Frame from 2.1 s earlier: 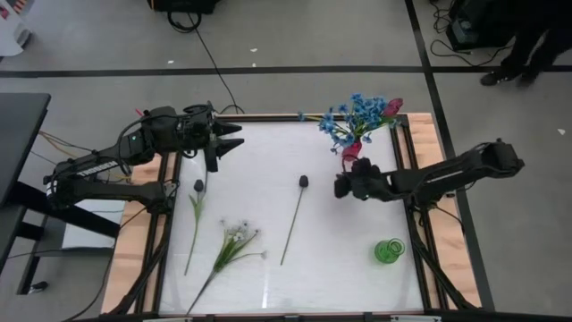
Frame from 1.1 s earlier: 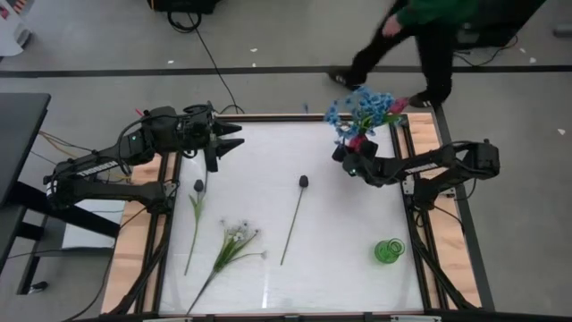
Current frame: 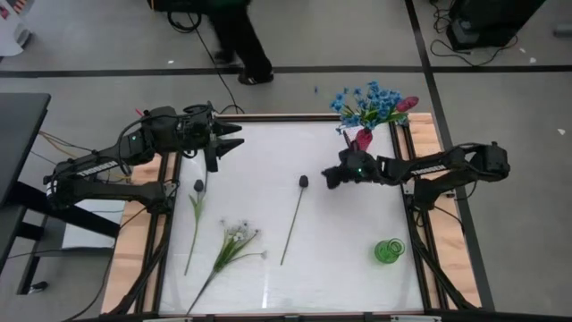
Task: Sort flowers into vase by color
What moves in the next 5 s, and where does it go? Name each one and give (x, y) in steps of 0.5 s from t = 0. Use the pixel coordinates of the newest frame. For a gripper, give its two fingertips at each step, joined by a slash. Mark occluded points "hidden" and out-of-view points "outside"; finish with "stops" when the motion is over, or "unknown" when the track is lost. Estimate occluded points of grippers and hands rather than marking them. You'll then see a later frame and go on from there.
pinkish white blossom bunch: (209, 146) (209, 146) (209, 146) (209, 146) (209, 146) (209, 146) (209, 146) (209, 146) (209, 146) (211, 146) (236, 140)
robot's left gripper: (242, 128)/(244, 140) (242, 128)/(244, 140) (242, 128)/(244, 140) (242, 128)/(244, 140) (242, 127)/(244, 139) (242, 128)/(244, 140) (242, 136)/(248, 145) (221, 151)/(231, 155) (205, 151)/(216, 152) (211, 153)/(214, 154) (240, 149)/(241, 149)
robot's right gripper: (321, 172)/(325, 169) (302, 189)/(304, 183) (294, 193)/(294, 187) (293, 173)/(294, 170) (297, 170)/(299, 167) (298, 166)/(300, 164) (299, 185)/(302, 184) (307, 200)/(310, 199) (310, 204)/(314, 202) (311, 203)/(314, 202) (300, 192)/(303, 190)

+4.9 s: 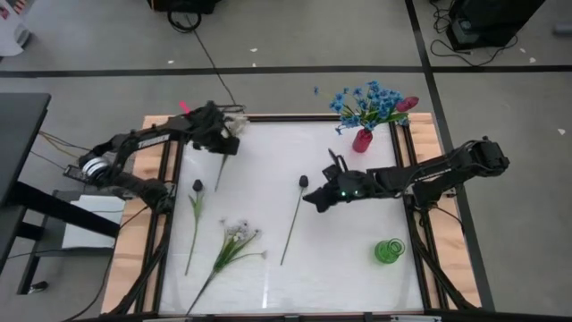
pinkish white blossom bunch: (229, 141) (267, 137) (284, 154) (288, 159) (289, 159) (308, 152) (341, 178) (391, 201) (413, 209) (397, 224) (390, 223)
robot's left gripper: (230, 151)/(230, 151) (267, 155)/(267, 156) (284, 172)/(284, 173) (289, 177)/(289, 178) (289, 175)/(289, 178) (254, 142)/(255, 154) (239, 139)/(239, 154) stops
robot's right gripper: (303, 198)/(306, 196) (294, 172)/(295, 169) (291, 174)/(292, 165) (286, 175)/(286, 169) (284, 171)/(284, 171) (299, 168)/(299, 167) (336, 186)/(336, 185) (390, 216)/(390, 216) (413, 221)/(412, 220) (396, 233)/(396, 233) (382, 238)/(382, 237)

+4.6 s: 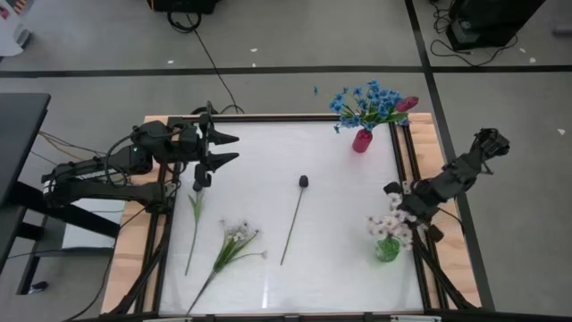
pinkish white blossom bunch: (391, 227) (390, 221) (389, 215) (385, 210) stops
green glass vase: (388, 249) (384, 242) (381, 236) stops
robot's left gripper: (239, 139)/(239, 154) (239, 139)/(239, 154) (239, 139)/(239, 154) (239, 139)/(239, 154) (239, 139)/(239, 154) (239, 139)/(239, 154) (239, 139)/(239, 154) (240, 141)/(238, 152) (245, 153)/(245, 162) (280, 183)/(285, 189) (298, 191)/(304, 196)
robot's right gripper: (389, 234)/(389, 233) (383, 238)/(383, 237) (390, 236)/(386, 232) (393, 221)/(385, 211) (396, 202)/(390, 198) (411, 165)/(401, 164) (377, 151)/(378, 147) (342, 164)/(345, 159) (307, 152)/(313, 145) (321, 156)/(327, 150) (336, 159)/(342, 152)

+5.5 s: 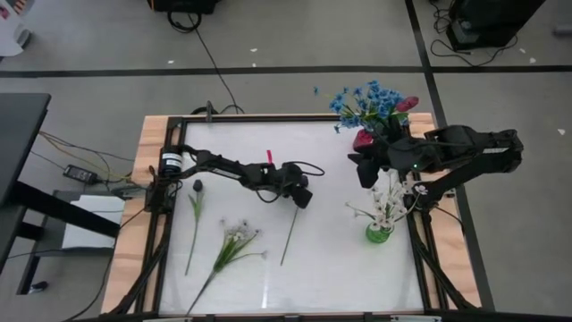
black tulip with bare stem: (295, 215) (300, 195) (305, 174) (311, 168) (314, 167) (317, 164) (345, 155) (384, 144) (403, 141) (400, 159) (400, 173)
robot's left gripper: (300, 190)/(305, 194) (302, 185)/(303, 186) (317, 151)/(317, 151) (317, 140)/(317, 140) (317, 151)/(317, 151) (317, 148)/(317, 152) (300, 141)/(301, 151) (296, 145)/(296, 155) stops
robot's right gripper: (349, 156)/(355, 150) (350, 160)/(355, 153) (349, 168)/(354, 161) (324, 167)/(329, 158) (308, 162)/(313, 152) (312, 158)/(312, 157) (340, 149)/(340, 148) (388, 131)/(388, 131) (407, 128)/(407, 128) (402, 165)/(402, 164) (393, 196)/(393, 196)

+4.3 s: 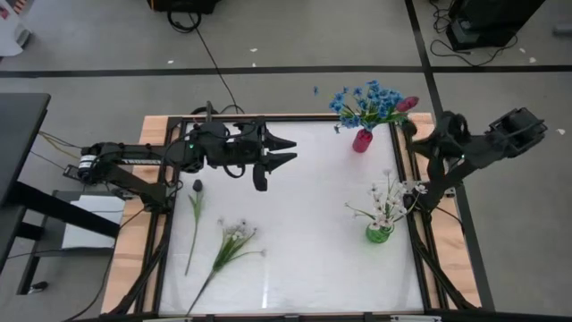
black tulip with bare stem: (400, 153) (400, 168) (400, 182) (400, 197) (395, 205) (391, 213) stops
robot's left gripper: (296, 144)/(296, 154) (296, 144)/(296, 154) (296, 144)/(296, 154) (296, 144)/(296, 154) (296, 144)/(296, 154) (296, 144)/(296, 154) (296, 144)/(296, 154) (296, 144)/(296, 154) (295, 140)/(296, 150) (285, 162)/(288, 167) (230, 218)/(235, 221)
robot's right gripper: (405, 146)/(406, 146) (397, 190)/(396, 190) (391, 202)/(390, 201) (390, 210)/(390, 209) (393, 219)/(388, 208) (408, 202)/(405, 193) (406, 162)/(402, 153) (397, 149)/(401, 137) (332, 184)/(335, 170) (303, 181)/(308, 171) (316, 170)/(320, 158)

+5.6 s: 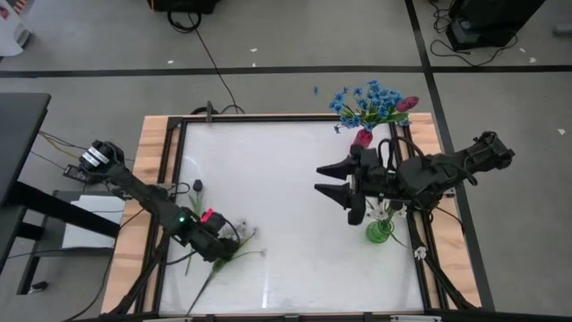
white daisy bunch with green leaves: (224, 258) (224, 258) (225, 259) (235, 251) (267, 192) (281, 158) (309, 158) (344, 143) (381, 123) (401, 130) (408, 148)
robot's left gripper: (220, 245)/(229, 250) (223, 247)/(232, 252) (226, 248)/(233, 253) (241, 244)/(241, 244) (268, 190)/(268, 190) (283, 159)/(283, 160) (314, 161)/(315, 161) (316, 160)/(317, 164) (294, 150)/(298, 159) (270, 158)/(276, 166) (266, 160)/(273, 167)
robot's right gripper: (316, 186)/(318, 170) (315, 180)/(318, 165) (315, 176)/(319, 161) (315, 182)/(317, 167) (314, 197)/(314, 183) (313, 202)/(311, 187) (310, 185)/(311, 170) (312, 172)/(312, 171) (362, 136)/(363, 136) (395, 141)/(396, 140) (405, 165)/(405, 164)

